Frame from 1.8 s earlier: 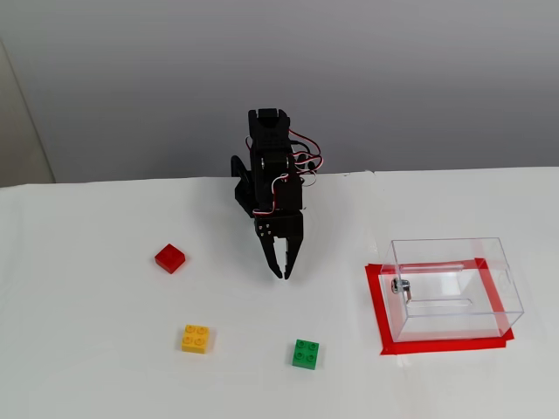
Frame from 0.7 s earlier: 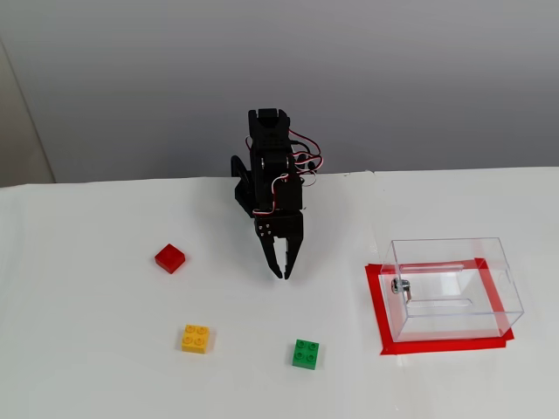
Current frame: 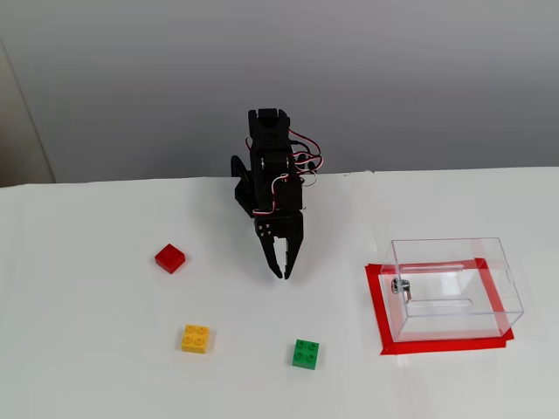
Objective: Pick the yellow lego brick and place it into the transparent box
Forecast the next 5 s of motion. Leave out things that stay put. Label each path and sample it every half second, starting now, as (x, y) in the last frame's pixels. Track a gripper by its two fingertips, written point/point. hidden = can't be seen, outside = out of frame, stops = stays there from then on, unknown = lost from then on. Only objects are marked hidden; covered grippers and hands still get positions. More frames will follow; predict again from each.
black robot gripper: (280, 278)/(286, 278) (280, 278)/(286, 278) (280, 278)/(286, 278) (281, 272)/(287, 273) (278, 260)/(284, 262) (245, 260)/(251, 262) (209, 271)/(215, 275) (174, 296)/(180, 300) (128, 299)/(172, 313) (130, 313)/(189, 326) (143, 324)/(203, 332)

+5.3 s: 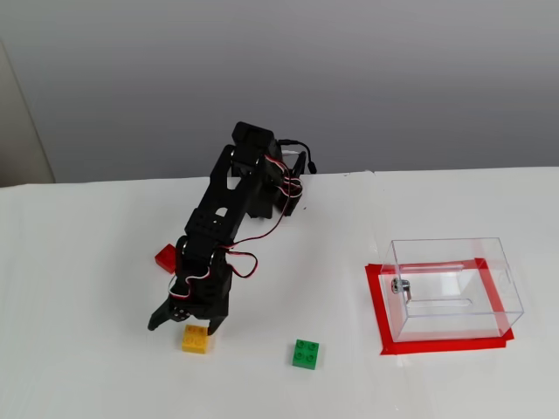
yellow lego brick: (195, 339) (195, 339) (195, 339) (195, 339) (198, 341) (201, 340) (214, 335) (263, 311) (320, 282) (380, 255) (429, 238)
black robot gripper: (150, 329)/(210, 334) (157, 333)/(215, 336) (156, 331)/(212, 335) (174, 334)/(212, 335) (183, 335)/(212, 335) (186, 333)/(215, 334) (197, 329)/(228, 328) (244, 310)/(273, 302) (299, 288)/(326, 271) (361, 265)/(380, 244) (413, 252)/(423, 232)

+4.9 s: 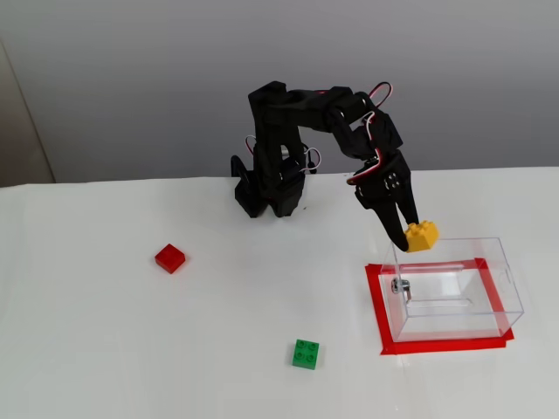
yellow lego brick: (421, 237) (459, 244) (472, 241) (471, 244) (471, 244) (452, 312) (460, 306) stops
black robot gripper: (405, 251)/(417, 230) (445, 259)/(451, 237) (460, 256)/(464, 235) (459, 259)/(463, 238) (459, 260)/(463, 239) (455, 269)/(463, 240) (455, 269)/(463, 240) (448, 271)/(454, 252) (410, 264)/(417, 258) (338, 262)/(344, 261) (302, 264)/(308, 264)

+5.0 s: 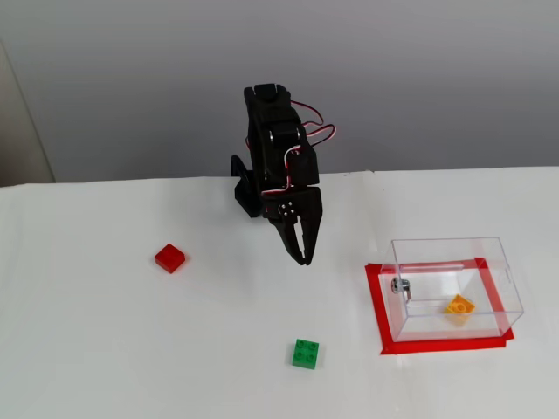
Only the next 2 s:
black robot gripper: (302, 264)/(308, 264) (289, 271)/(294, 272) (283, 279)/(289, 280) stops

